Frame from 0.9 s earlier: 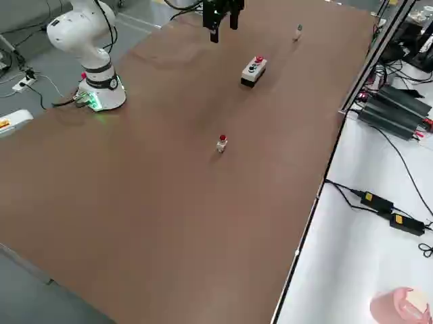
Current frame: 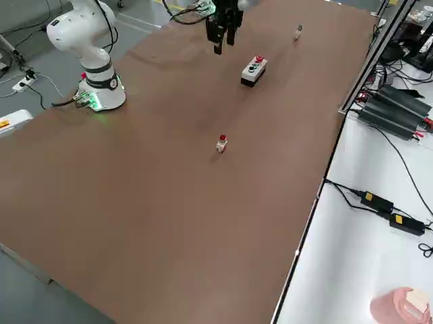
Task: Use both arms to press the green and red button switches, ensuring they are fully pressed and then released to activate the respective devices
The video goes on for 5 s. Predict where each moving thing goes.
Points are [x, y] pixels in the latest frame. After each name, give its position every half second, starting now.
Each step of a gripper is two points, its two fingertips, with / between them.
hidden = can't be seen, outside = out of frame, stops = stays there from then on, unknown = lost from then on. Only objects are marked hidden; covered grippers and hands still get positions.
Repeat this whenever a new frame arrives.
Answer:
robot's left gripper: outside outside [307, 8]/[307, 8] [304, 17]/[304, 17] [302, 24]/[302, 24] stops
robot's right gripper: [218, 54]/[230, 45] [229, 73]/[231, 72] [228, 95]/[230, 93] [222, 107]/[223, 105] [221, 115]/[222, 113] [220, 120]/[221, 119] [215, 121]/[216, 120] [216, 125]/[217, 124] [221, 130]/[222, 129] [222, 135]/[223, 134] [224, 135]/[225, 134]

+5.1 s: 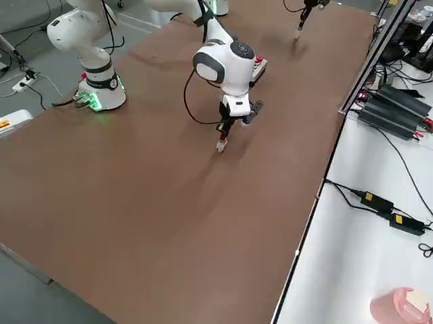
robot's left gripper: [301, 25]/[301, 25] [301, 27]/[301, 26] [301, 27]/[301, 27] [301, 26]/[301, 26] [301, 26]/[301, 26] [302, 24]/[302, 24] [310, 13]/[310, 12] outside outside outside outside
robot's right gripper: [225, 135]/[226, 134] [224, 136]/[225, 135] [225, 137]/[225, 136] [224, 138]/[225, 137] [225, 138]/[226, 137] [225, 138]/[226, 137] [224, 137]/[225, 136] [225, 135]/[226, 134] [224, 117]/[232, 109] [217, 95]/[230, 82] [208, 61]/[223, 49]

